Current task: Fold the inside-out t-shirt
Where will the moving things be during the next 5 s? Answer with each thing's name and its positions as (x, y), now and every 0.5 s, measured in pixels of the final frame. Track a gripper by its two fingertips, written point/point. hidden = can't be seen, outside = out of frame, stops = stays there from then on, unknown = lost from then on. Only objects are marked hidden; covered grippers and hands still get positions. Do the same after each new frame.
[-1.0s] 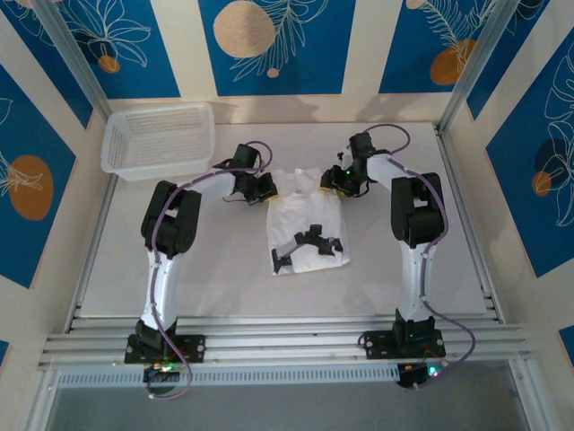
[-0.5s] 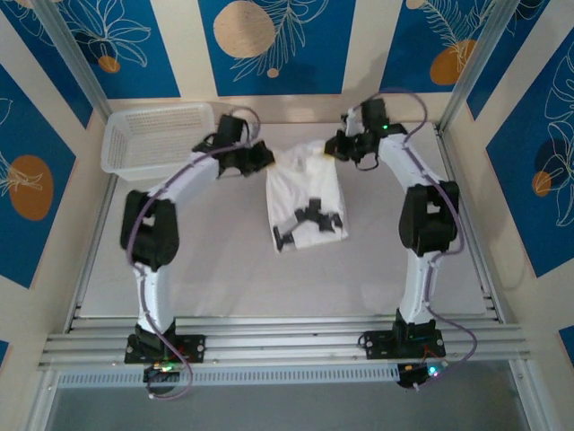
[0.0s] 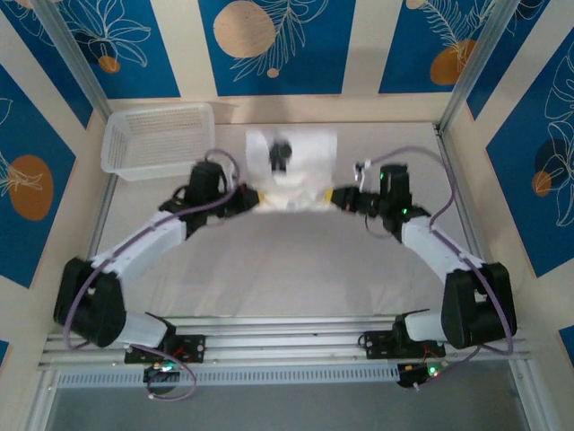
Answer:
white t-shirt: (292, 172) (297, 237) (300, 234) (301, 235) (301, 236) (300, 237) (300, 237) (301, 236) (304, 232) (309, 226) (317, 226)
robot's left gripper: (259, 197)/(260, 197) (262, 226)/(263, 226) (270, 222)/(270, 222) (256, 213)/(272, 211) (280, 243)/(294, 242) (278, 224)/(295, 223) (278, 232)/(294, 231) (267, 227)/(279, 226) (266, 216)/(277, 214) (261, 203)/(273, 200) (262, 227)/(275, 222)
robot's right gripper: (328, 193)/(328, 193) (332, 227)/(333, 227) (336, 228)/(337, 229) (342, 210)/(355, 216) (323, 240)/(336, 246) (313, 217)/(326, 223) (314, 194)/(324, 202) (321, 217)/(321, 217) (322, 206)/(323, 207) (322, 191)/(330, 198) (350, 225)/(357, 235)

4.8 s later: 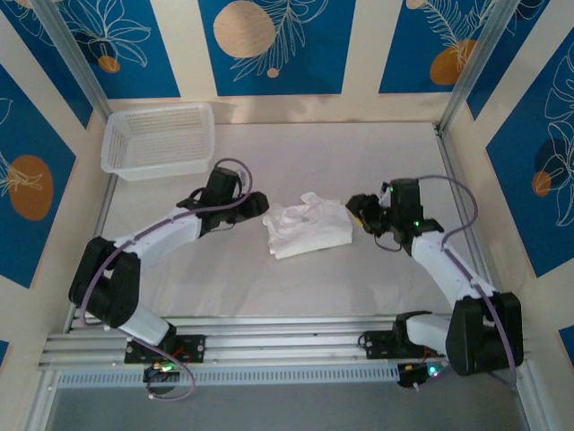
white t-shirt: (309, 226) (330, 227) (351, 227) (371, 219) (382, 179) (386, 149) (385, 144) stops
robot's left gripper: (252, 210)/(266, 205) (305, 212)/(311, 209) (339, 205)/(353, 202) (286, 168)/(306, 168) (261, 196)/(281, 196) (242, 203)/(263, 202) (221, 202)/(248, 200) (177, 205)/(213, 205) (154, 221)/(189, 220) (164, 216)/(195, 215) (174, 206)/(204, 209)
robot's right gripper: (347, 204)/(354, 213) (357, 229)/(364, 240) (373, 231)/(378, 246) (369, 232)/(373, 242) (380, 191)/(385, 198) (389, 154)/(394, 162) (393, 133)/(403, 142) (378, 177)/(396, 186) (373, 218)/(399, 222) (362, 204)/(390, 204) (363, 201)/(392, 200)

